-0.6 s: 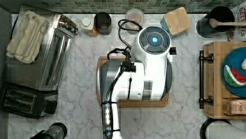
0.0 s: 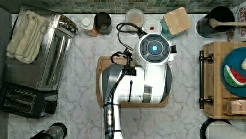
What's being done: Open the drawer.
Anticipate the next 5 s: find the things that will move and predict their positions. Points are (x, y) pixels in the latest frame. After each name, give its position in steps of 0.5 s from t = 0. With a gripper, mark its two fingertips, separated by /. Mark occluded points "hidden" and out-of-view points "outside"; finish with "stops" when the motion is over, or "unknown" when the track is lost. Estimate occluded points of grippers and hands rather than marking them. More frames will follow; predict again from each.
gripper: (149, 66)/(133, 56) (161, 68)/(142, 66) (178, 70)/(159, 70) (200, 72)/(181, 70) (212, 74)/(194, 72) (212, 69)/(193, 69) (210, 80)/(192, 80) (211, 82)/(193, 80) (208, 83)/(191, 80) (210, 72)/(193, 70) (205, 74)/(189, 72)

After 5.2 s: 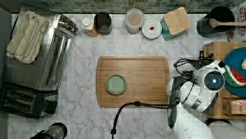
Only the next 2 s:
wooden drawer with black handle: (227, 79) (227, 79) (223, 79) (204, 79) (192, 79)
gripper: (205, 75)/(189, 73) (205, 75)/(188, 73) (200, 76)/(184, 73) (180, 74)/(166, 69) (163, 73)/(149, 68)

